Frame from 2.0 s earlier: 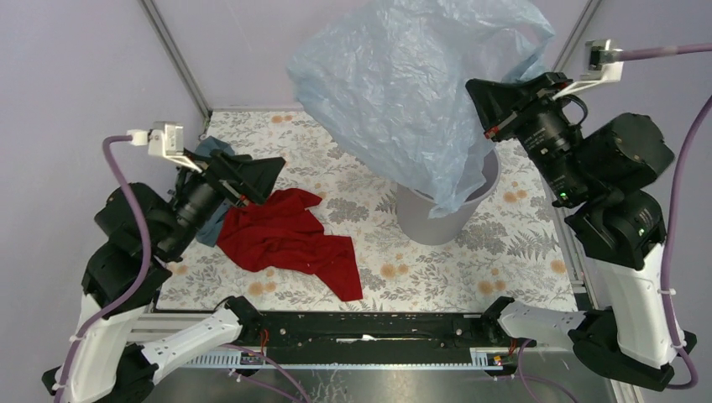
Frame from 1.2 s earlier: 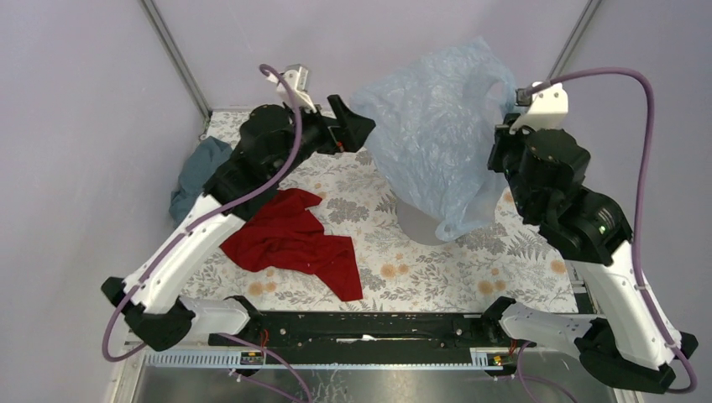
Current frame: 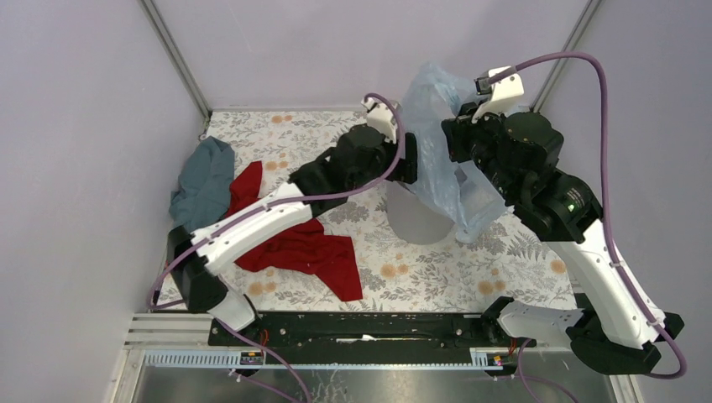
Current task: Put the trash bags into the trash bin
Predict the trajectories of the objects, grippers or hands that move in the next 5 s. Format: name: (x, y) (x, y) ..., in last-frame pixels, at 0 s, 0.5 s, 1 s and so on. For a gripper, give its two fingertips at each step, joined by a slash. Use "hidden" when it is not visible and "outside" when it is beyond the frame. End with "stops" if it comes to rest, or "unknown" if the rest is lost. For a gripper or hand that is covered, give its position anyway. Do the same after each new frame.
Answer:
light blue plastic trash bag: (456, 151) (441, 149) (439, 142) (431, 158) (423, 165) (421, 166) (421, 164) (421, 162) (415, 157) (406, 158) (395, 165)
grey trash bin: (432, 191) (432, 191) (432, 191) (421, 213) (410, 211) stops
robot's left gripper: (395, 154)/(424, 161) (355, 143)/(387, 145) (372, 163)/(397, 163) (380, 172)/(382, 172) (362, 171)/(364, 171) (324, 166)/(357, 166) (335, 131)/(361, 140) (387, 143)/(405, 149) (382, 145)/(384, 145) (368, 142)/(368, 142) (366, 153)/(366, 153)
robot's right gripper: (444, 121)/(445, 121) (412, 107)/(412, 107) (394, 96)/(394, 96) (387, 99)/(387, 99) (377, 110)/(377, 110) (376, 115)/(376, 115) (371, 108)/(371, 108) (355, 108)/(355, 108) (360, 122)/(381, 120) (436, 148)/(472, 141) (405, 179)/(417, 176)

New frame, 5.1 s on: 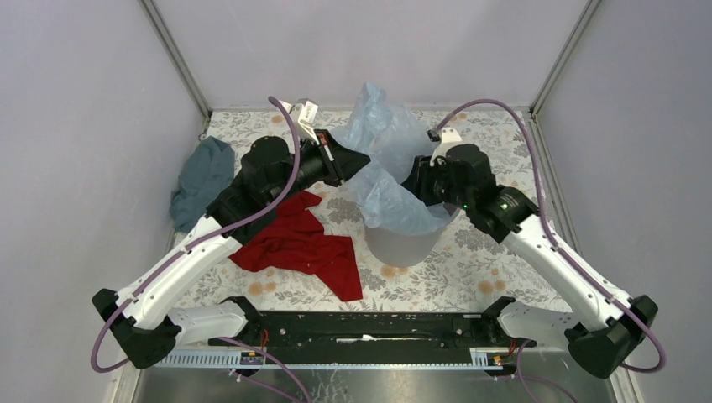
light blue plastic trash bag: (393, 167) (393, 170) (392, 173) (393, 171) (393, 170) (392, 171) (400, 174) (400, 176) (401, 177) (404, 180) (406, 187)
robot's left gripper: (369, 157)/(369, 157) (384, 160)/(384, 160) (380, 163)/(380, 163) (378, 162)/(378, 162) (377, 163)/(377, 163) (384, 170)/(384, 170) (388, 171)/(388, 171) (388, 174)/(388, 174) (375, 181)/(390, 182) (361, 130)/(391, 136) (371, 155)/(388, 157)
robot's right gripper: (400, 187)/(410, 185) (397, 190)/(411, 187) (371, 176)/(387, 171) (403, 180)/(434, 171) (392, 208)/(404, 200) (384, 197)/(396, 194) (410, 182)/(438, 177) (396, 142)/(407, 154) (403, 148)/(403, 148) (415, 180)/(415, 180) (437, 195)/(438, 194)

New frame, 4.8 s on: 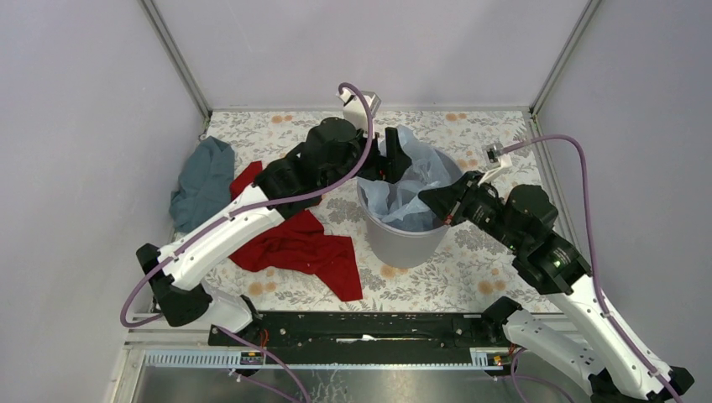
light blue plastic trash bag: (405, 185) (407, 191) (404, 193) (402, 193) (400, 193) (413, 193) (419, 199) (414, 201) (408, 201) (395, 195) (390, 193)
grey trash bin: (411, 206) (411, 206) (411, 206) (411, 206) (411, 206) (411, 206) (411, 206) (411, 206) (411, 206) (398, 201) (389, 197)
robot's left gripper: (380, 152)/(409, 159) (357, 169)/(364, 169) (334, 172)/(337, 171) (344, 184)/(346, 184) (349, 183)/(350, 183) (348, 180)/(348, 180) (339, 189)/(339, 189) (335, 205)/(335, 205) (337, 211)/(337, 211) (337, 212)/(337, 212) (324, 201)/(324, 201)
robot's right gripper: (420, 192)/(420, 192) (472, 213)/(475, 213) (516, 220)/(526, 222) (464, 234)/(485, 227) (431, 205)/(450, 212) (459, 200)/(459, 201) (510, 231)/(510, 231) (480, 226)/(485, 227) (473, 229)/(475, 230) (433, 215)/(437, 216) (465, 209)/(471, 211)

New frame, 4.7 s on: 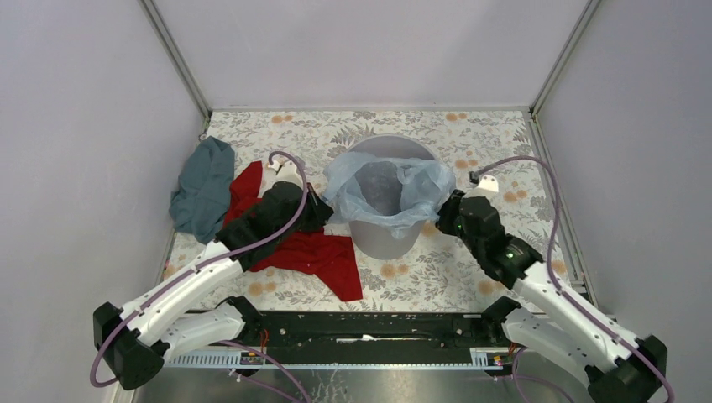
robot's left gripper: (331, 209)/(331, 209) (319, 204)/(319, 204) (317, 213)/(317, 213) (299, 208)/(327, 204) (303, 163)/(338, 169) (319, 161)/(354, 170) (329, 162)/(364, 176) (328, 161)/(361, 173) (331, 137)/(352, 141) (337, 132)/(349, 132) (339, 142)/(345, 142)
robot's right gripper: (435, 209)/(440, 210) (474, 218)/(481, 220) (461, 220)/(472, 224) (459, 201)/(492, 208) (434, 178)/(472, 173) (431, 165)/(453, 161) (432, 158)/(444, 156) (439, 156)/(449, 155) (436, 151)/(442, 151) (431, 146)/(446, 145) (436, 141)/(441, 141)

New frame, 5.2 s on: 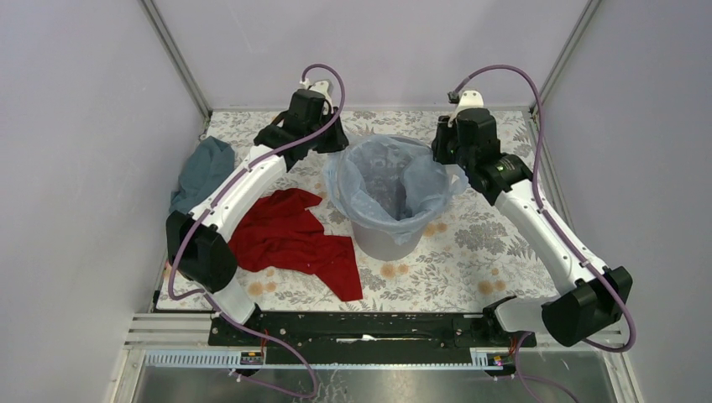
light blue plastic trash bag: (392, 186) (390, 186) (384, 187) (381, 190) (382, 191) (380, 190) (378, 193) (382, 200) (383, 201) (386, 202) (390, 204)
robot's left gripper: (341, 143)/(348, 142) (350, 156)/(355, 155) (363, 145)/(367, 143) (355, 150)/(370, 147) (301, 140)/(325, 131) (311, 179)/(328, 168) (331, 194)/(341, 186) (344, 204)/(344, 203) (342, 213)/(342, 213) (350, 216)/(350, 216) (356, 227)/(356, 227)
robot's right gripper: (433, 144)/(440, 144) (445, 149)/(461, 148) (423, 181)/(437, 184) (426, 184)/(453, 184) (443, 186)/(469, 188) (437, 203)/(463, 203) (423, 199)/(435, 198) (428, 195)/(428, 195) (441, 205)/(441, 205) (434, 205)/(435, 205) (434, 202)/(438, 203)

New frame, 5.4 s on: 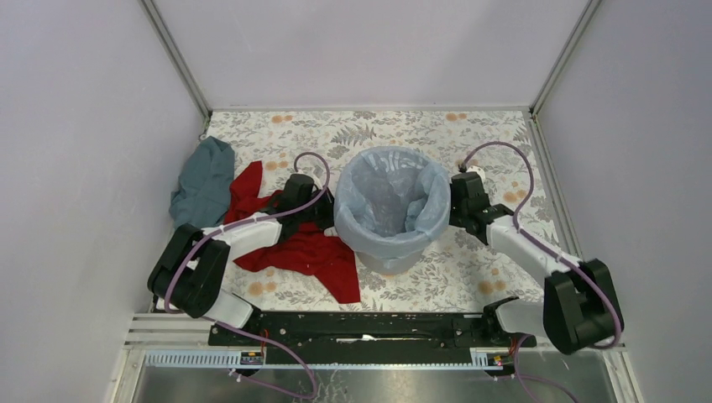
light blue plastic trash bag: (392, 206) (392, 208) (396, 208) (400, 206) (409, 203) (414, 202) (413, 203) (412, 200) stops
grey trash bin: (392, 210) (392, 213) (396, 213) (400, 211) (409, 207) (414, 205) stops
robot's left gripper: (352, 218)/(352, 218) (349, 224)/(352, 222) (348, 227)/(353, 224) (354, 234)/(357, 233) (355, 234)/(362, 231) (353, 231)/(367, 226) (347, 230)/(361, 226) (349, 233)/(362, 230) (351, 230)/(365, 227) (346, 230)/(366, 225) (329, 221)/(354, 213)
robot's right gripper: (435, 212)/(451, 216) (449, 217)/(470, 225) (432, 232)/(444, 239) (439, 223)/(446, 226) (466, 174)/(498, 187) (443, 134)/(478, 132) (398, 185)/(420, 179) (392, 178)/(424, 168) (395, 202)/(427, 192) (393, 215)/(423, 205) (403, 201)/(434, 189)

